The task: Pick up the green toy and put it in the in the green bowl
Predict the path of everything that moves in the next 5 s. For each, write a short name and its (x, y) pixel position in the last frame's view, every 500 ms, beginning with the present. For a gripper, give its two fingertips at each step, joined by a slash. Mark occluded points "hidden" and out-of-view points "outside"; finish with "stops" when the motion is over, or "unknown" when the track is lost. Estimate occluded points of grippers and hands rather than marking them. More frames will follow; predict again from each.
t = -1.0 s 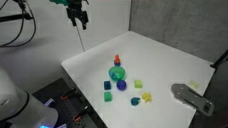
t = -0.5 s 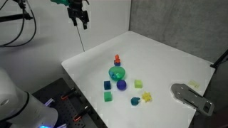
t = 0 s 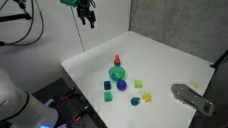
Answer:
gripper: (92, 28)/(85, 25) (104, 32)/(98, 29) (114, 46)/(110, 40) (122, 61)/(119, 54) (128, 69)/(125, 61) (129, 71)/(127, 62) (136, 81)/(134, 71) (139, 91)/(137, 80) (138, 101)/(136, 90) (136, 106)/(135, 96) (136, 104)/(135, 97)

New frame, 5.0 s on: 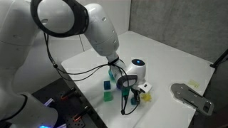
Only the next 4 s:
dark teal-green toy: (135, 101) (135, 97) (133, 83) (123, 72) (119, 71) (120, 74) stops
gripper: (136, 104)/(135, 97) (137, 98)/(137, 95) (136, 82)/(135, 80) (124, 70)/(123, 69) (120, 68)/(119, 64) (124, 64)/(121, 57) (124, 57)/(120, 50) (119, 52)/(113, 44) (109, 47)/(100, 39)

